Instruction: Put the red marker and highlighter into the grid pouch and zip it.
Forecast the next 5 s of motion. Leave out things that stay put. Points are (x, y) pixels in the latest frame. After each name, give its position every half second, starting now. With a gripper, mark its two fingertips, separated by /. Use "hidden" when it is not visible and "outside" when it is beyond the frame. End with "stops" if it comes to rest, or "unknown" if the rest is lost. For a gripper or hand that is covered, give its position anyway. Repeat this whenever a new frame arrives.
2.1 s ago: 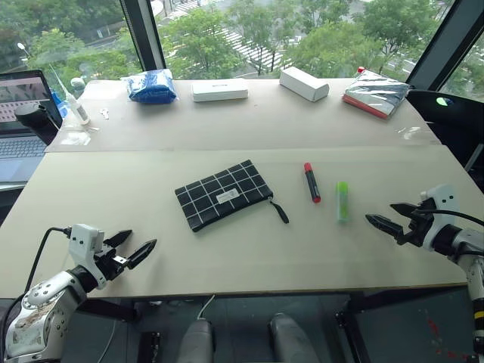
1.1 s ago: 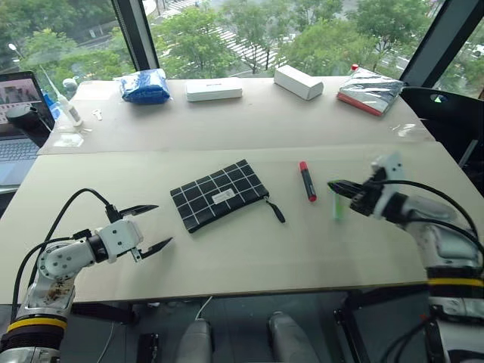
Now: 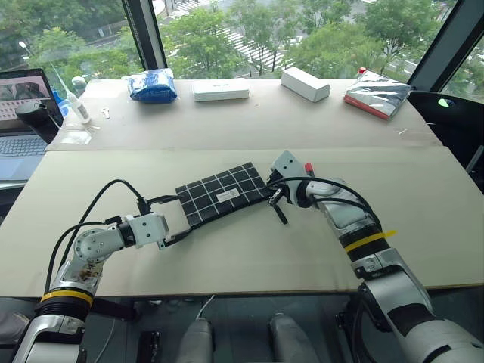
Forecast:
black grid pouch: (224, 195) (224, 194) (223, 189) (224, 186) (226, 182) (227, 179) (227, 178) (229, 177) (230, 175) (231, 174) (234, 175)
left gripper: (184, 196)/(192, 229) (197, 192)/(205, 224) (206, 208)/(208, 210) (208, 205)/(211, 207) (210, 201)/(213, 203) (212, 198)/(215, 201) (214, 197)/(217, 200) (216, 195)/(219, 198) (216, 193)/(219, 196) stops
right gripper: (264, 188)/(262, 190) (264, 188)/(262, 190) (264, 188)/(262, 190) (267, 184)/(260, 189) (271, 180)/(258, 187) (278, 173)/(265, 180) (284, 165)/(280, 167) (286, 172)/(272, 178) (282, 169)/(269, 176) (277, 166)/(265, 173) (256, 181)/(251, 184)

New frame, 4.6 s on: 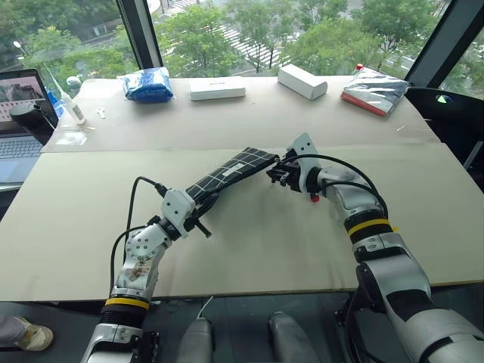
black grid pouch: (231, 174) (235, 176) (238, 177) (238, 176) (238, 175) (239, 175) (240, 175) (242, 176) stops
green highlighter: hidden hidden (342, 202) (342, 202) (342, 202) (344, 202) (345, 203) (336, 197) (320, 190) (303, 183) (291, 180)
left gripper: (216, 191)/(219, 194) (218, 190)/(221, 193) (220, 189)/(223, 192) (222, 190)/(225, 193) (222, 190)/(225, 193) (223, 191)/(226, 194) (225, 191)/(228, 194) (226, 191)/(229, 194) (226, 192)/(229, 195) (225, 192)/(229, 195) (227, 196)/(230, 199)
right gripper: (274, 167)/(266, 172) (252, 184)/(247, 187) (237, 193)/(232, 198) (251, 186)/(243, 200) (301, 174)/(288, 190) (321, 185)/(306, 196) (340, 195)/(325, 202) (334, 198)/(328, 202) (321, 189)/(316, 196) (308, 180)/(304, 190) (295, 175)/(292, 186)

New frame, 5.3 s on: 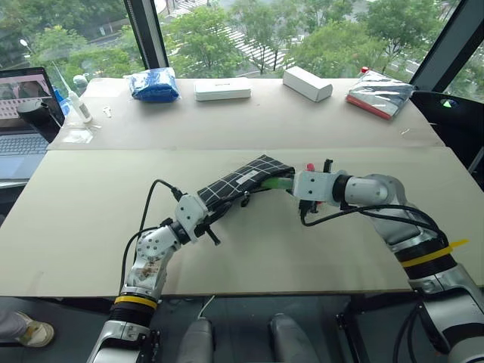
red and black marker: (312, 182) (312, 182) (312, 182) (312, 182) (312, 182) (312, 182) (313, 172) (315, 141) (295, 180) (278, 186) (301, 179)
green highlighter: (283, 184) (266, 187) (258, 191) hidden hidden hidden hidden hidden hidden hidden hidden
left gripper: (228, 201)/(231, 204) (228, 200)/(231, 203) (228, 194)/(231, 197) (227, 194)/(230, 197) (227, 194)/(230, 197) (226, 194)/(229, 197) (226, 193)/(229, 196) (228, 192)/(231, 195) (232, 193)/(235, 196) stops
right gripper: (286, 178)/(284, 188) (265, 178)/(262, 190) (261, 170)/(251, 193) (297, 160)/(289, 185) (318, 169)/(299, 178) (317, 181)/(299, 189) (316, 172)/(310, 177) (319, 142)/(316, 149) (299, 177)/(298, 183) (285, 182)/(284, 190) (306, 176)/(306, 182)

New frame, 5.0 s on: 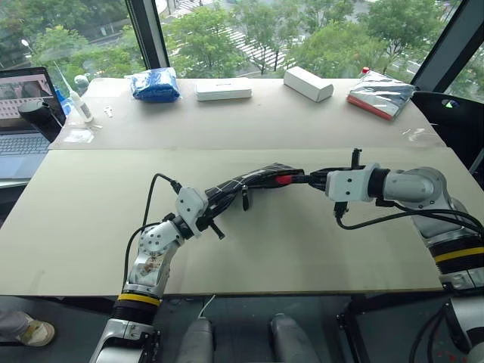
black grid pouch: (253, 182) (253, 182) (253, 182) (250, 182) (249, 185) (252, 186) (254, 187) (257, 187) (261, 187) (265, 187) (286, 208)
red and black marker: (301, 179) (281, 181) hidden (267, 182) hidden hidden hidden hidden hidden hidden hidden
left gripper: (233, 192)/(236, 195) (233, 192)/(236, 195) (234, 195)/(237, 198) (232, 196)/(235, 199) (231, 197)/(234, 200) (233, 197)/(236, 200) (235, 197)/(238, 200) (237, 198)/(240, 201) (241, 199)/(243, 202) (244, 201)/(247, 204) (256, 208)/(258, 211)
right gripper: (306, 176)/(306, 182) (282, 176)/(281, 184) (267, 171)/(265, 185) (283, 170)/(278, 191) (289, 189)/(286, 205) (267, 194)/(264, 204) (246, 199)/(243, 204) (260, 201)/(255, 206) (292, 200)/(281, 209) (345, 198)/(328, 212) (372, 203)/(357, 222)

